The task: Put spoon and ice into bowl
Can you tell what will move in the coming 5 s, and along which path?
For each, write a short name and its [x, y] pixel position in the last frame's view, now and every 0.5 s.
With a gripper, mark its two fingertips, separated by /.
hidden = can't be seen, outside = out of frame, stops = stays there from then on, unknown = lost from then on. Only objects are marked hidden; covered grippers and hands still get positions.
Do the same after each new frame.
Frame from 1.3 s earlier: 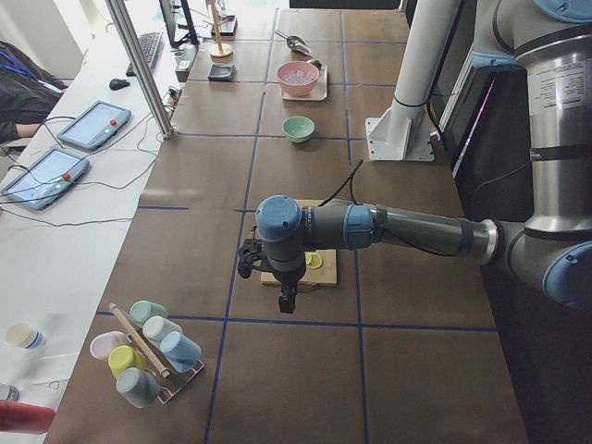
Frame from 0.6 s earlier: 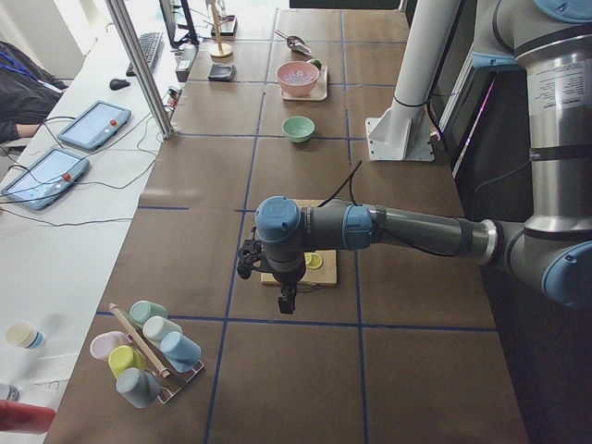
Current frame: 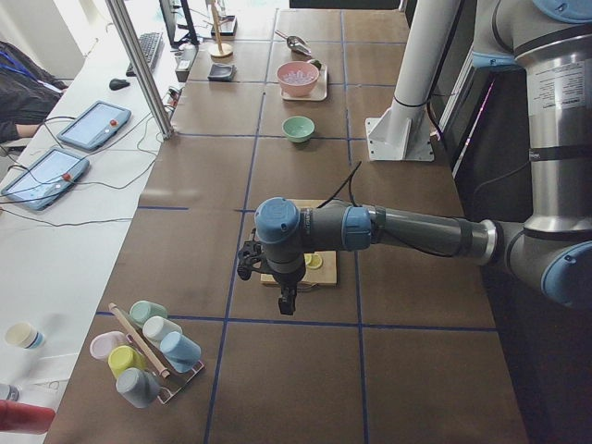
white plastic spoon: hidden hidden hidden [298, 212] [298, 212] [298, 212] [298, 212] [298, 212] [295, 202] [291, 188] [289, 170]
robot's left gripper: [292, 309]/[297, 276] [291, 307]/[297, 274] [258, 279]/[269, 249] [256, 250]/[266, 222] [275, 233]/[279, 208] [294, 222]/[294, 201] [305, 221]/[306, 201] [305, 220]/[306, 204] [305, 217]/[306, 211] [304, 208]/[304, 204] [294, 171]/[294, 167]
robot's right gripper: [298, 7]/outside [291, 26]/[293, 20] [291, 37]/[292, 29] [299, 28]/[296, 20] [301, 24]/[298, 16] stops

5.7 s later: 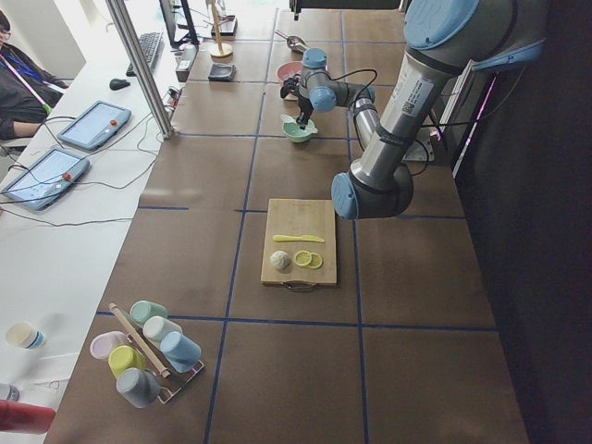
robot's left gripper: [303, 129]/[305, 126] [303, 131]/[306, 129] [306, 133]/[309, 130] [304, 135]/[315, 124] [290, 144]/[302, 131] [268, 183]/[279, 165] [253, 243]/[265, 217] [260, 317]/[269, 284] [265, 332]/[274, 298] stops
robot's right gripper: [301, 24]/[298, 16] [302, 24]/[299, 16] [302, 24]/[299, 16] [301, 24]/[298, 16] [298, 24]/[296, 16] [297, 24]/[295, 16] [297, 24]/[295, 16] [297, 24]/[295, 16] [293, 28]/[292, 20] [290, 49]/[292, 42] [297, 67]/[300, 57]

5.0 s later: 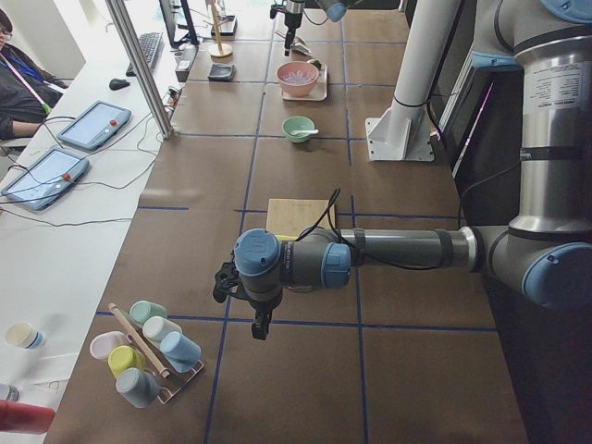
clear ice cube: [297, 79] [297, 79] [297, 79] [297, 79] [296, 79] [295, 79] [297, 91] [295, 108] [294, 124] [295, 127] [295, 131]
robot's right gripper: [297, 68]/[301, 58] [304, 79]/[307, 67] [303, 81]/[306, 70] [304, 81]/[306, 73] [304, 79]/[305, 75] [303, 80]/[304, 77] [303, 92]/[305, 89] [303, 114]/[305, 111] [301, 128]/[303, 125] [300, 133]/[304, 128] [295, 126]/[303, 116]

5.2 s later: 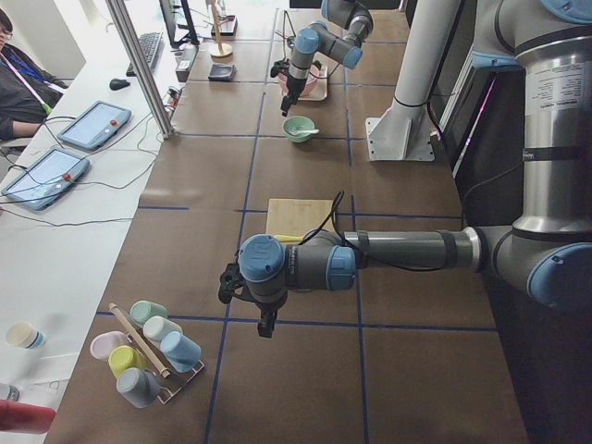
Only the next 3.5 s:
robot's right gripper: [290, 118]/[298, 107] [265, 79]/[271, 68] [266, 35]/[267, 25] [288, 10]/[286, 1] [309, 4]/outside stops

